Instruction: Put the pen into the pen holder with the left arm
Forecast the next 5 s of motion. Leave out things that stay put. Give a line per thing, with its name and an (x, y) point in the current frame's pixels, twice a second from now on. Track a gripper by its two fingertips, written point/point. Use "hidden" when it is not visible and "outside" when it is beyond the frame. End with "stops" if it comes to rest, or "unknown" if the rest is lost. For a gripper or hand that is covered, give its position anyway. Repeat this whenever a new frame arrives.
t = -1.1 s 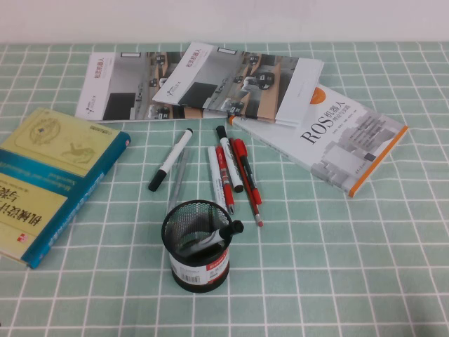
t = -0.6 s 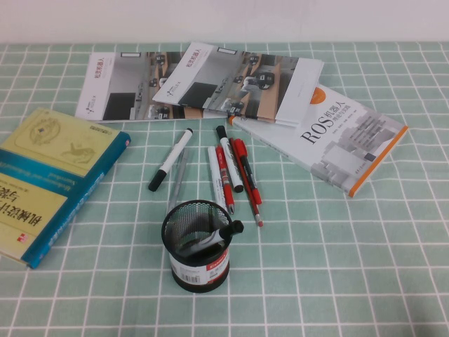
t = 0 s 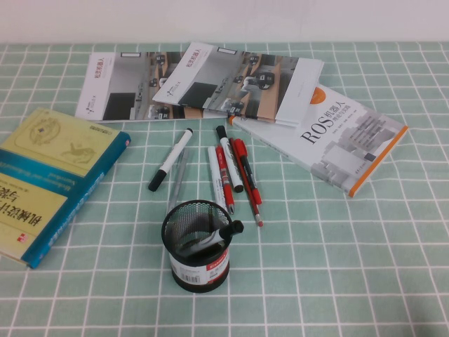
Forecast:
white marker with black cap: (170, 159) (170, 159) (170, 159) (170, 159) (170, 159) (170, 159) (170, 160) (165, 150) (140, 96) (141, 110) (143, 124)
robot's left gripper: outside outside (22, 186)/(22, 186) (134, 142)/(134, 142) (163, 146)/(163, 146) (162, 149)/(174, 154) (164, 162)/(176, 168) (162, 164)/(168, 167) (130, 99)/(138, 101) (74, 125)/(85, 127) (137, 136)/(147, 139)

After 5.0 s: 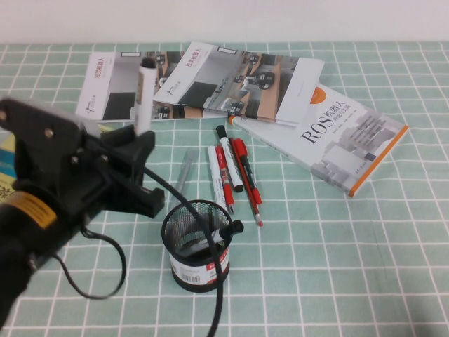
white marker with black cap: (143, 124) (204, 157) (215, 180) (208, 225) (209, 231) stops
robot's left gripper: (137, 136)/(147, 139) (199, 164)/(207, 168) (211, 187)/(218, 191) (200, 197)/(222, 213) (151, 150)/(156, 154) (49, 209)/(50, 209) (16, 224)/(16, 224) outside outside/(0, 323) (1, 326)/(1, 326) (1, 326)/(1, 326)

